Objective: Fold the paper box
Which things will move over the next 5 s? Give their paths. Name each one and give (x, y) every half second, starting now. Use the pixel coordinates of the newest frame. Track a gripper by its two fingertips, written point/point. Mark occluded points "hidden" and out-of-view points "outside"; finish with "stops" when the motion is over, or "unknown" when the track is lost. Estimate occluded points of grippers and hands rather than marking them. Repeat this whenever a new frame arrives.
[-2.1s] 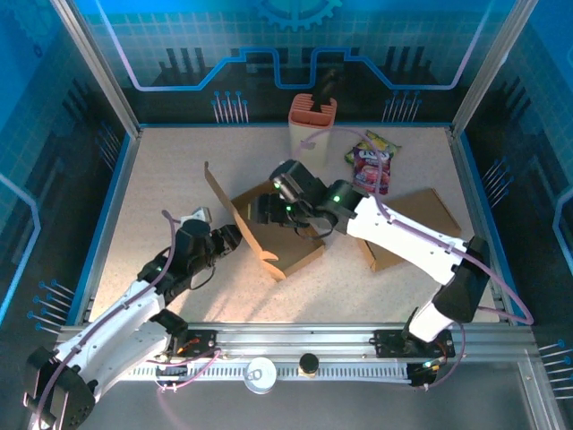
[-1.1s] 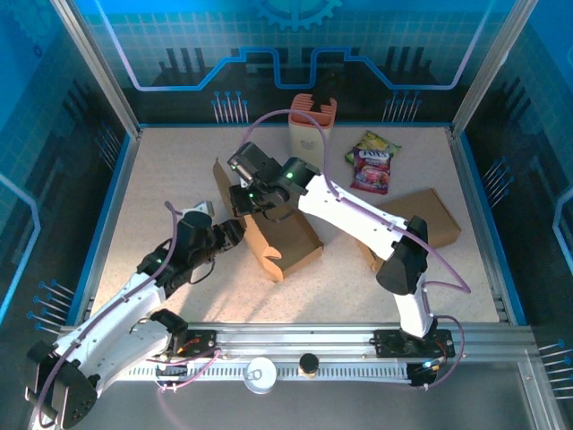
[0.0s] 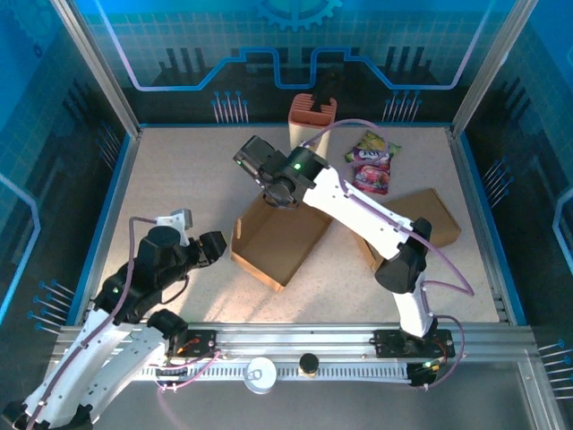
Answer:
brown cardboard box: (278, 229) (275, 228) (275, 228) (278, 227) (279, 224) (278, 223) (276, 221) (274, 219) stops
robot's left gripper: (205, 241)/(223, 236) (221, 247)/(240, 250) (226, 237)/(244, 243) (232, 230)/(233, 230) (226, 218)/(227, 218) (222, 214)/(223, 214) (222, 211)/(223, 211) (221, 199)/(221, 199) (222, 191)/(222, 192) (224, 191)/(225, 191) (225, 200)/(225, 200)
robot's right gripper: (275, 182)/(275, 182) (280, 183)/(280, 183) (279, 183)/(279, 183) (278, 181)/(278, 182) (298, 162)/(325, 168) (345, 152)/(363, 160) (329, 165)/(336, 168) (321, 183)/(326, 185) stops

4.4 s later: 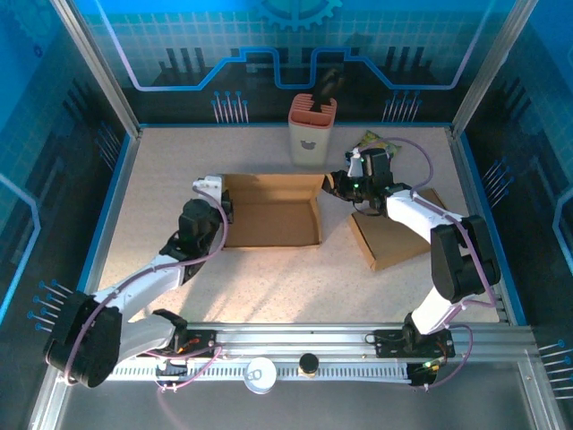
brown cardboard box: (272, 211) (273, 215) (274, 218) (277, 221) (284, 221) (284, 233) (284, 237) (284, 235) (284, 235) (281, 228) (278, 220)
robot's left gripper: (224, 187)/(224, 187) (224, 200)/(224, 200) (224, 201)/(224, 201) (227, 208)/(227, 208) (232, 211)/(232, 211) (237, 212)/(237, 212) (237, 212)/(237, 212) (235, 212)/(235, 212) (235, 213)/(235, 213) (231, 213)/(234, 213) (211, 221)/(228, 219)
robot's right gripper: (321, 184)/(326, 186) (320, 185)/(324, 187) (320, 186)/(324, 188) (321, 189)/(326, 191) (334, 190)/(341, 193) (357, 192)/(365, 198) (328, 223)/(337, 233) (313, 209)/(319, 222) (309, 208)/(313, 218) (306, 209)/(306, 209) (301, 215)/(301, 215)

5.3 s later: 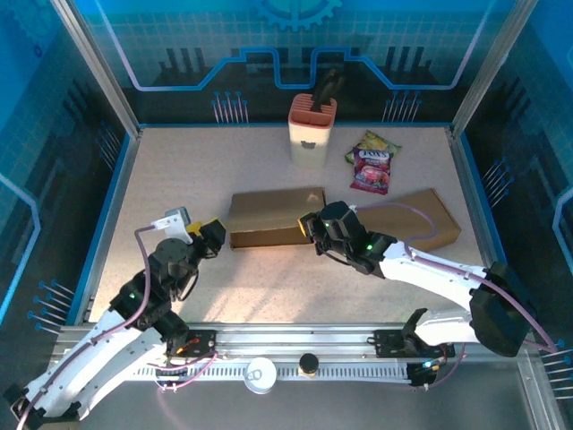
brown cardboard box: (277, 218) (274, 222) (272, 227) (270, 232) (271, 234) (272, 235) (272, 234) (264, 231) (260, 228) (258, 224) (258, 220)
robot's left gripper: (202, 224)/(219, 220) (204, 239)/(225, 232) (209, 247)/(226, 241) (215, 252)/(229, 246) (219, 251)/(230, 247) (222, 251)/(231, 247) (222, 249)/(224, 248) (217, 249)/(217, 249) (212, 251)/(213, 251) (211, 251)/(211, 251) (206, 243)/(216, 238)
robot's right gripper: (302, 221)/(302, 221) (303, 232)/(303, 232) (303, 242)/(303, 242) (301, 248)/(302, 250) (307, 243)/(320, 258) (332, 224)/(348, 236) (311, 217)/(331, 225) (302, 221)/(321, 228) (292, 220)/(311, 225) (286, 217)/(297, 223) (289, 210)/(295, 217)

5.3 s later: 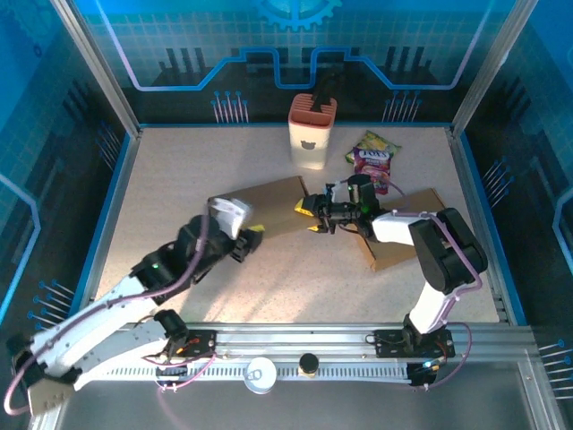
brown cardboard box: (262, 214) (270, 214) (272, 217) (272, 222) (271, 243) (267, 246) stops
robot's left gripper: (246, 218)/(261, 227) (269, 220)/(279, 246) (272, 215)/(279, 239) (275, 223)/(278, 237) (273, 236)/(277, 251) (268, 244)/(274, 258) (269, 239)/(276, 255) (269, 236)/(277, 254) (270, 235)/(277, 250) stops
robot's right gripper: (296, 210)/(300, 220) (308, 207)/(312, 219) (310, 210)/(313, 222) (311, 208)/(316, 226) (347, 197)/(352, 216) (323, 243)/(336, 257) (307, 233)/(319, 248) (301, 232)/(311, 244) (302, 231)/(309, 241) (306, 224)/(318, 238) (327, 195)/(343, 197)

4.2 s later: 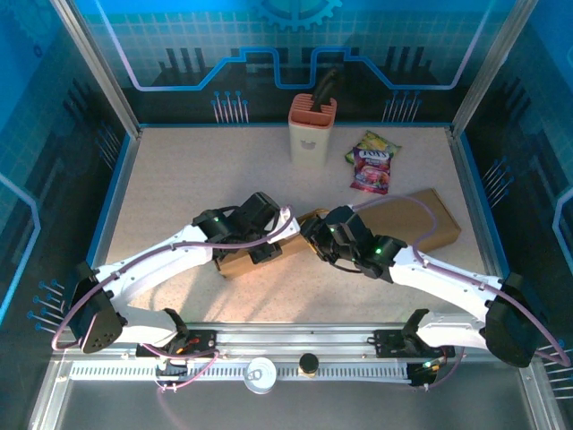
robot's right gripper: (302, 230)/(310, 240) (317, 210)/(328, 221) (322, 205)/(337, 203) (318, 219)/(328, 215) (318, 221)/(325, 218) (323, 219)/(323, 219) stops

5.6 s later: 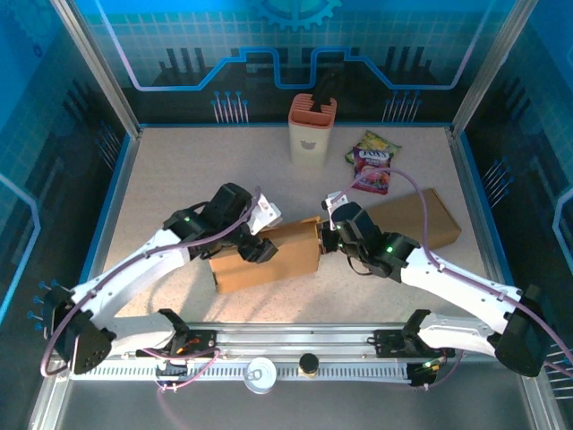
brown cardboard box: (264, 255) (262, 259) (269, 258) (278, 253) (273, 250) (269, 246) (269, 232) (269, 224) (271, 214) (274, 202) (276, 193)
robot's left gripper: (261, 230)/(274, 248) (259, 222)/(273, 238) (214, 222)/(236, 229) (211, 238)/(227, 242) (267, 279)/(273, 287) (269, 261)/(278, 269) (270, 248)/(282, 256) (272, 235)/(287, 243) (277, 224)/(292, 232) (289, 221)/(303, 229) (284, 207)/(303, 215)
robot's right gripper: (321, 225)/(321, 225) (318, 229)/(318, 229) (322, 229)/(322, 229) (332, 223)/(332, 223) (327, 223)/(327, 223) (325, 224)/(325, 224) (325, 225)/(325, 225) (324, 225)/(324, 225) (324, 222)/(324, 222) (325, 211)/(325, 211) (326, 201)/(326, 201)

